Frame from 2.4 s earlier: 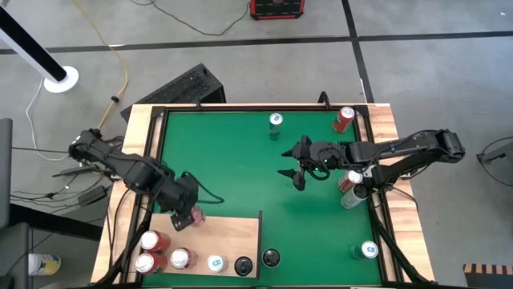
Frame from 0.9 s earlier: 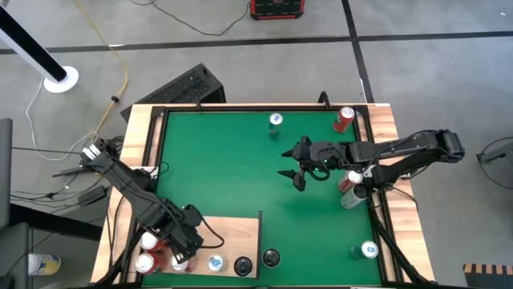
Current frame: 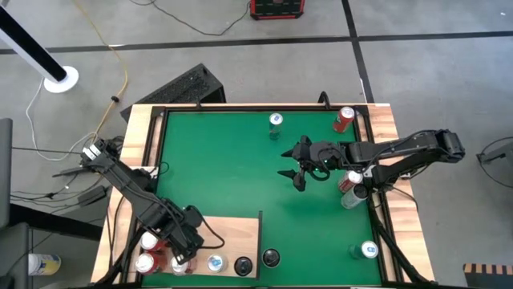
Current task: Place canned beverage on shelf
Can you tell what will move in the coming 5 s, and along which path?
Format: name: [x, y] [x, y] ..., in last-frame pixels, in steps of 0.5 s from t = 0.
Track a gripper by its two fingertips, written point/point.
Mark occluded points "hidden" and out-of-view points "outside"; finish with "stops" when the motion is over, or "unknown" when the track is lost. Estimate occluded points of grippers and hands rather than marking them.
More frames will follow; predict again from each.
robot's left gripper: [177, 234]/[183, 248] [176, 231]/[185, 249] [174, 227]/[181, 246] [196, 173]/[198, 195] [206, 142]/[207, 165] [209, 138]/[212, 157] [198, 144]/[197, 164] [192, 144]/[191, 163] [191, 140]/[192, 158] stops
robot's right gripper: [277, 172]/[281, 156] [277, 172]/[281, 156] [277, 172]/[281, 156] [277, 172]/[281, 156] [273, 168]/[276, 151] [270, 149]/[276, 135] [261, 116]/[277, 110] [260, 107]/[274, 98] [262, 94]/[274, 84] [273, 92]/[282, 83] [270, 113]/[276, 102]

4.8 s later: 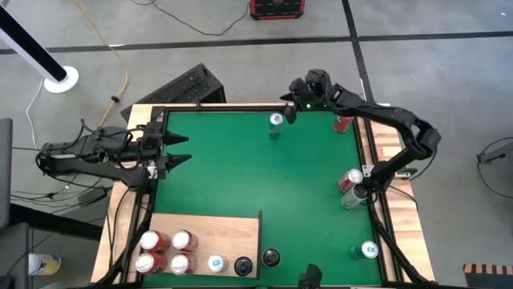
clear can with silver top: [275, 126] [275, 126] [275, 126] [275, 126] [275, 126] [275, 126] [275, 126] [269, 123] [264, 121] [246, 149] [222, 204]
robot's left gripper: [190, 139]/[192, 156] [190, 138]/[192, 156] [189, 139]/[192, 157] [189, 139]/[192, 157] [189, 139]/[192, 157] [189, 140]/[192, 157] [189, 140]/[192, 157] [189, 139]/[192, 157] [189, 140]/[192, 158] [191, 147]/[190, 167] [193, 152]/[191, 172]
robot's right gripper: [272, 109]/[278, 99] [270, 116]/[276, 105] [269, 114]/[276, 103] [270, 112]/[278, 101] [269, 113]/[279, 101] [267, 121]/[275, 109] [270, 126]/[278, 113] [270, 125]/[276, 116] [265, 116]/[271, 106] [245, 157]/[250, 142] [219, 213]/[223, 195]

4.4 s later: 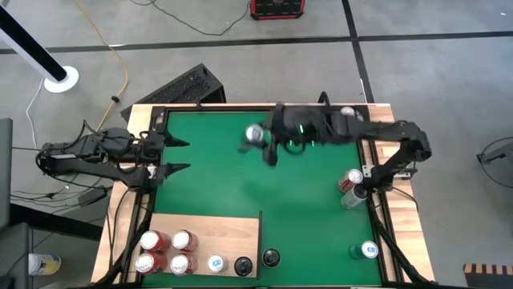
clear can with silver top: [251, 138] [227, 193] [214, 235] [218, 238] [216, 231] [215, 233] [215, 236] [214, 240] [215, 243] [216, 246] [216, 249]
robot's right gripper: [247, 142]/[251, 128] [225, 205]/[228, 187] [214, 245]/[212, 226] [216, 249]/[212, 231] [215, 237]/[213, 220] [211, 241]/[210, 225] [212, 243]/[211, 228] [211, 247]/[211, 231] [212, 248]/[211, 232] [210, 248]/[210, 230] [211, 237]/[212, 219]

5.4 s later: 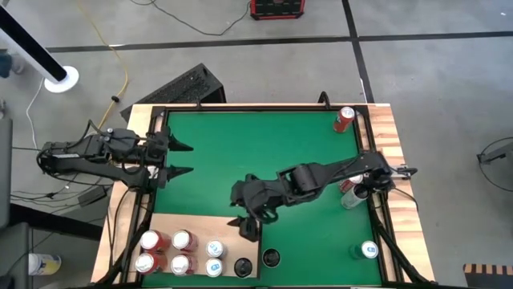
robot's right gripper: [228, 224]/[231, 206] [252, 224]/[259, 206] [278, 245]/[288, 229] [281, 262]/[284, 240] [272, 274]/[270, 253] [268, 269]/[269, 248] [271, 272]/[272, 250] [271, 268]/[270, 245] [272, 268]/[271, 245] [274, 267]/[270, 245] [277, 267]/[269, 246]

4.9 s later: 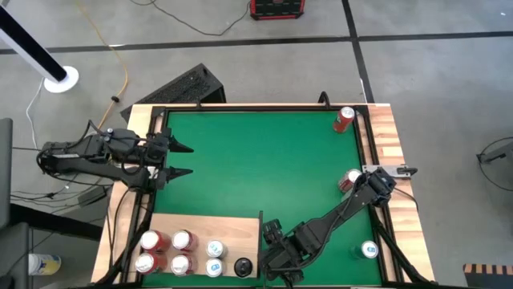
clear can with black lid: hidden hidden hidden hidden hidden hidden [254, 201] [245, 216] [239, 227] [240, 232] [241, 237]
robot's right gripper: [276, 266]/[268, 245] [278, 267]/[270, 247] [275, 264]/[272, 245] [276, 249]/[284, 233] [276, 236]/[285, 222] [275, 194]/[283, 180] [248, 185]/[256, 171] [244, 215]/[252, 201] [244, 224]/[251, 209] [243, 230]/[249, 215] [241, 238]/[247, 223]

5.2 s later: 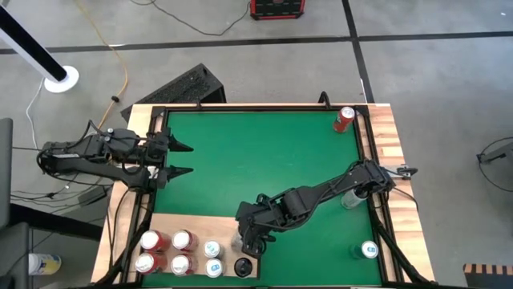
robot's left gripper: [194, 150]/[194, 169] [194, 150]/[194, 169] [194, 150]/[194, 169] [194, 150]/[194, 169] [194, 150]/[194, 169] [194, 150]/[194, 169] [194, 150]/[194, 169] [194, 150]/[194, 169] [194, 150]/[194, 169] [206, 158]/[204, 176] [231, 188]/[226, 206]
robot's right gripper: [242, 240]/[247, 225] [246, 240]/[251, 223] [246, 242]/[250, 224] [243, 238]/[248, 221] [243, 239]/[248, 221] [243, 239]/[248, 221] [243, 239]/[248, 221] [242, 241]/[246, 221] [240, 242]/[244, 222] [241, 238]/[244, 217] [270, 212]/[279, 192]

